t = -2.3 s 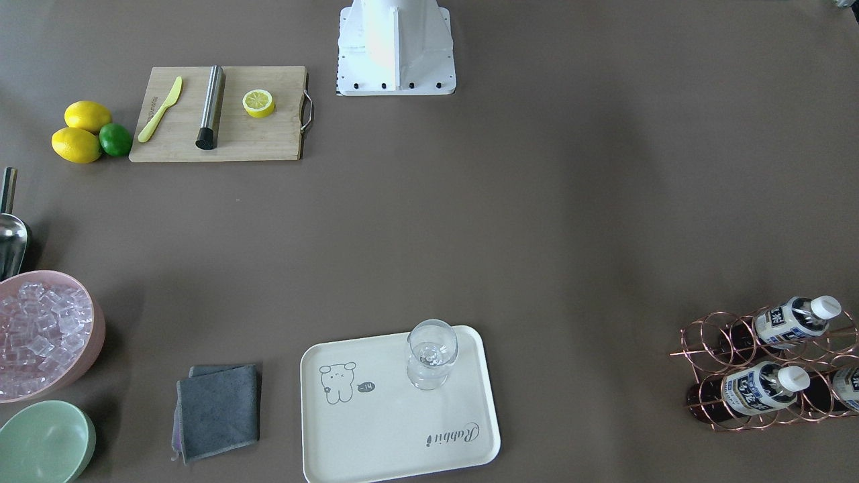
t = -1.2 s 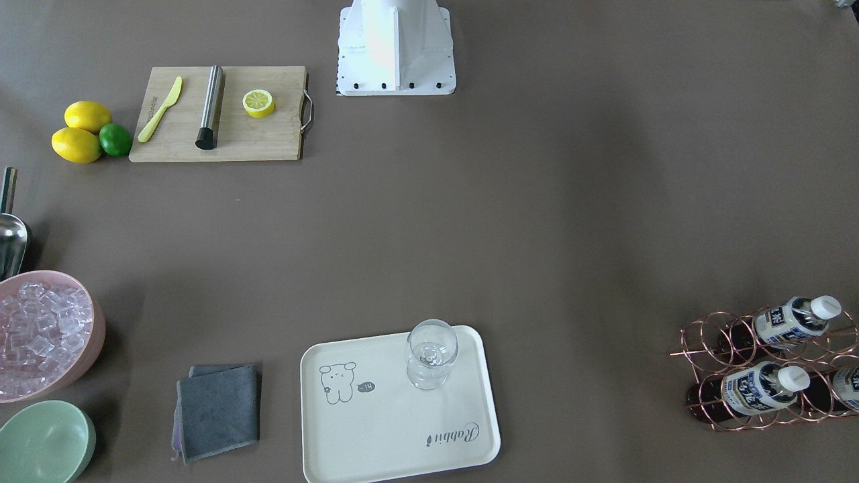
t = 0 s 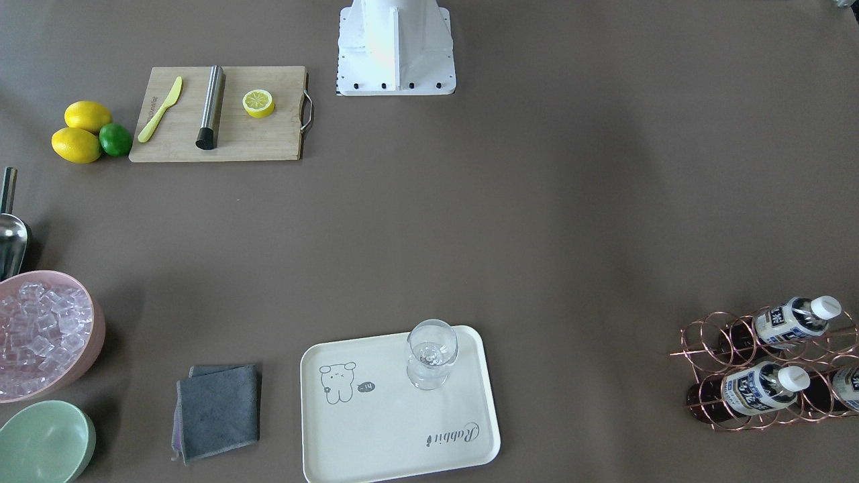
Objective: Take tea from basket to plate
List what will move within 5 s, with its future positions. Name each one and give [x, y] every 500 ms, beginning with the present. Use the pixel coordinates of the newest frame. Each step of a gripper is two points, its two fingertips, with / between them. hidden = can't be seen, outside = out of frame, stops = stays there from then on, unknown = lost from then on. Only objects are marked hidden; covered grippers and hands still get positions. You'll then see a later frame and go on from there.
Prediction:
robot's right gripper: outside outside outside outside outside outside outside [6, 163]/outside [14, 164]/outside stops

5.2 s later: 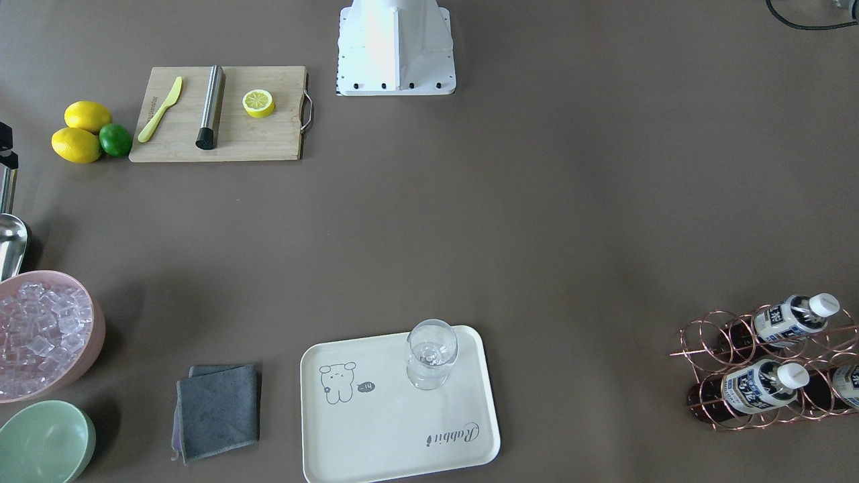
copper wire bottle basket: [781, 365] [779, 333] [777, 301] [757, 274] [702, 256] [647, 239] [593, 217] [541, 192] [505, 181] [476, 171] [469, 161]
tea bottle with white cap: [746, 390] [750, 369] [754, 347] [736, 325] [673, 301] [610, 277] [550, 252] [496, 226] [462, 214] [433, 202] [423, 192]
tea bottle with white cap: [774, 327] [778, 300] [782, 273] [764, 248] [705, 228] [645, 208] [590, 187] [542, 165] [505, 154] [475, 142] [466, 133]
tea bottle with white cap: [840, 388] [839, 354] [838, 321] [819, 293] [766, 274] [713, 255] [658, 235] [602, 213] [566, 197] [537, 182] [528, 172]
robot's left gripper: outside outside outside outside [854, 203]/[839, 188] [759, 163]/[746, 150] [673, 143]/[663, 129] [601, 129]/[593, 115] [562, 119]/[555, 105] [509, 103]/[504, 89] [481, 92]/[477, 78]

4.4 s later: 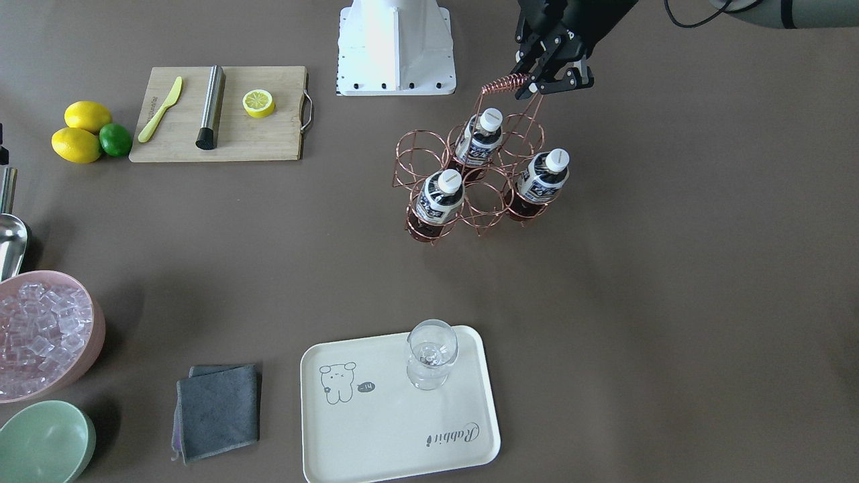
copper wire bottle basket: [476, 173] [473, 162] [451, 161] [427, 162] [404, 162] [406, 165] stops
tea bottle with white cap: [435, 205] [427, 193] [405, 191] [381, 189] [357, 188] stops
tea bottle with white cap: [476, 145] [470, 134] [450, 135] [429, 136] [408, 138] stops
tea bottle with white cap: [538, 185] [532, 173] [509, 176] [485, 180] [462, 184] stops
robot's left gripper: [518, 105]/[511, 91] [487, 95]/[482, 82] [471, 88]/[467, 74] [446, 90]/[443, 76] [436, 98]/[433, 84] [435, 105]/[432, 92] [432, 110]/[429, 97] [431, 114]/[429, 101] stops
robot's right gripper: [6, 159]/outside [4, 156]/outside outside outside outside [46, 158]/outside [97, 171]/[31, 168] [155, 187]/[96, 178] [247, 210]/[198, 191] [335, 224]/[290, 195] [371, 202]/[327, 172]

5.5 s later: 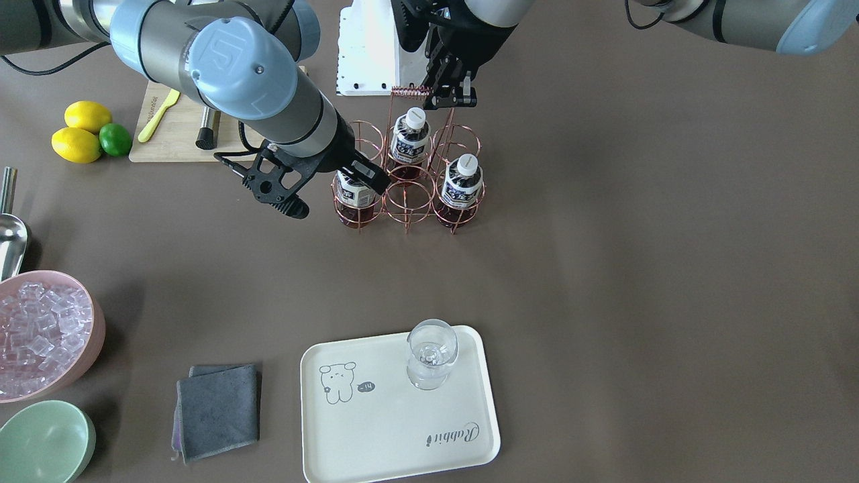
copper wire bottle basket: [407, 170] [407, 170] [407, 171] [407, 171] [407, 171] [410, 167] [424, 169] [508, 202] [592, 236] [668, 267] [714, 290]
tea bottle with white cap: [356, 189] [360, 188] [360, 186] [354, 180] [341, 195] [314, 267] [293, 330] [312, 346] [330, 363] [345, 376] [346, 380]
tea bottle with white cap: [409, 145] [409, 145] [409, 145] [408, 146] [408, 146] [413, 143] [429, 145] [509, 175] [589, 205] [662, 234] [714, 258]
tea bottle with white cap: [460, 189] [460, 189] [460, 189] [460, 188] [462, 188] [469, 188] [488, 192] [575, 217] [662, 243] [739, 270] [779, 304]
robot's left gripper: [428, 117]/[426, 104] [428, 115]/[425, 102] [428, 114]/[425, 101] [428, 115]/[425, 102] [429, 114]/[426, 101] [436, 103]/[433, 90] [461, 81]/[457, 67] [560, 104]/[551, 90] [708, 147]/[694, 133] [805, 196]/[788, 182] outside
robot's right gripper: [380, 187]/[341, 161] [374, 177]/[357, 166] [372, 159]/[355, 148] [354, 147]/[336, 134] [344, 199]/[325, 182] [292, 286]/[273, 268] [281, 330]/[263, 313] [280, 356]/[262, 339] [317, 364]/[298, 350] [349, 360]/[328, 348] [351, 364]/[325, 349]

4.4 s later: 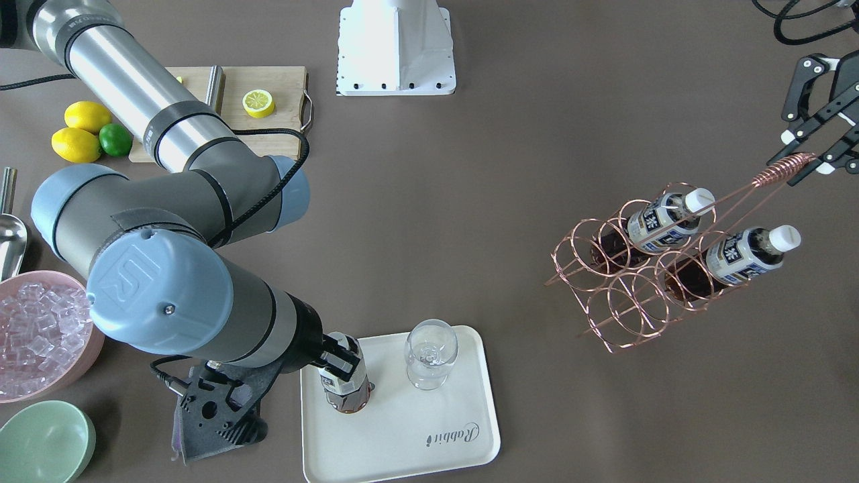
copper wire bottle basket: [658, 262] [704, 285] [749, 308] [793, 333] [803, 368] [808, 386] [808, 385] [808, 384] [805, 388] [800, 393] [800, 393]
tea bottle with white cap: [651, 228] [703, 253] [755, 278] [804, 303] [819, 337] [827, 355] [827, 355] [827, 354] [823, 358] [819, 364] [819, 364]
tea bottle with white cap: [730, 263] [770, 296] [811, 330] [849, 364] [852, 401] [854, 419] [854, 417] [854, 415] [852, 420] [850, 427] [850, 427]
robot's left gripper: [786, 183]/[770, 169] outside/[858, 231] outside outside outside outside outside outside outside outside outside
robot's right gripper: [345, 360]/[325, 348] [350, 362]/[329, 350] [358, 371]/[310, 344] [364, 359]/[308, 329] [274, 263]/[218, 250] [92, 181]/[26, 180] outside outside outside outside outside

